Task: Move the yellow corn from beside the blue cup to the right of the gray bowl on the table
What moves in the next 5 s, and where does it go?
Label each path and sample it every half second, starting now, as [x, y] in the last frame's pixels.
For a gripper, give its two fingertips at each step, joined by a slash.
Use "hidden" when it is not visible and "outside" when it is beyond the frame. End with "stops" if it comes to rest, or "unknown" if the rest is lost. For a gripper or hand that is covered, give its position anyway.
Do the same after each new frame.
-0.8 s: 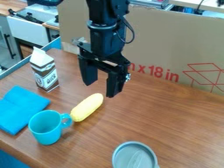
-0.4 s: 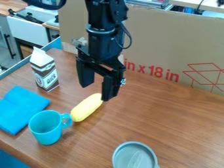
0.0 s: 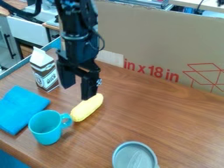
yellow corn: [87, 107] [87, 107] [88, 103] [91, 92] [141, 80] [198, 101] [214, 141] [209, 145] [204, 146] stops
black robot gripper: [69, 86]/[86, 98] [72, 100]/[88, 110] [76, 104]/[91, 113] [84, 95]/[98, 103] [130, 85]/[149, 92] [182, 107]/[206, 115] [199, 144]/[223, 155] [192, 150]/[218, 161] [189, 139]/[218, 151] [178, 105]/[211, 116] [141, 86]/[174, 97]

